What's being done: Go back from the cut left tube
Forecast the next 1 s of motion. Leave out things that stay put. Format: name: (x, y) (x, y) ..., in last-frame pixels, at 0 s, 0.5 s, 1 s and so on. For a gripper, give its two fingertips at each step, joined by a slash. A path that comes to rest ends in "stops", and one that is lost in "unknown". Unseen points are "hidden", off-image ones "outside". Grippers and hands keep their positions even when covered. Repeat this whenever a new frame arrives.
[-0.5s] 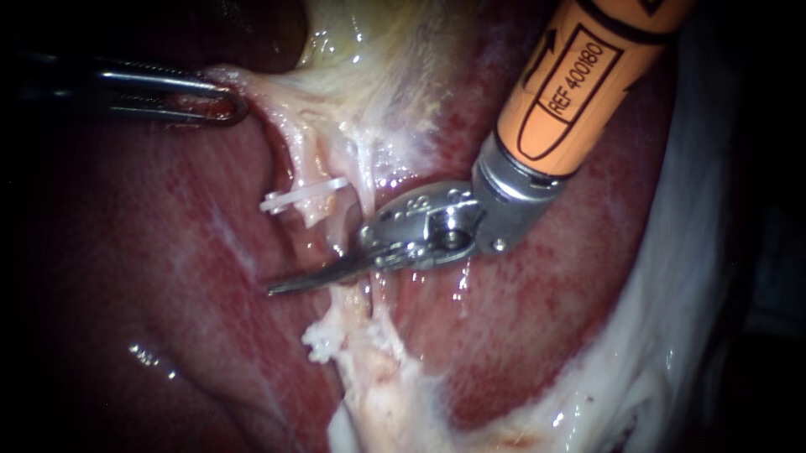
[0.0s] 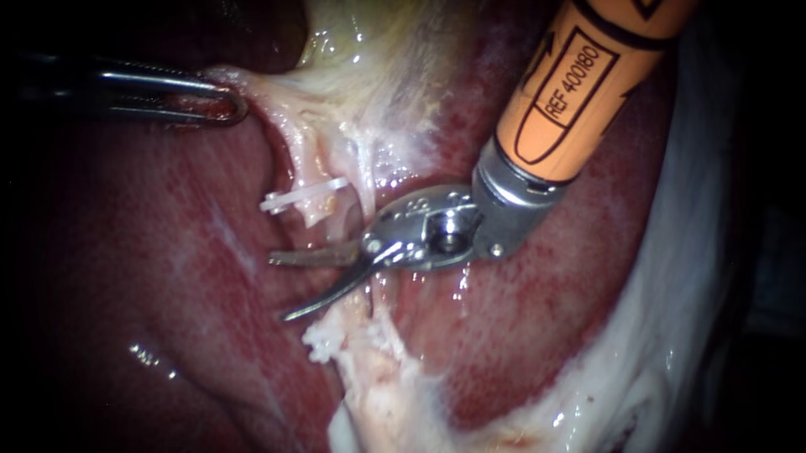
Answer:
right gripper (surgical scissors): (270, 259)/(283, 318) (379, 250)/(388, 323) (489, 215)/(494, 296)

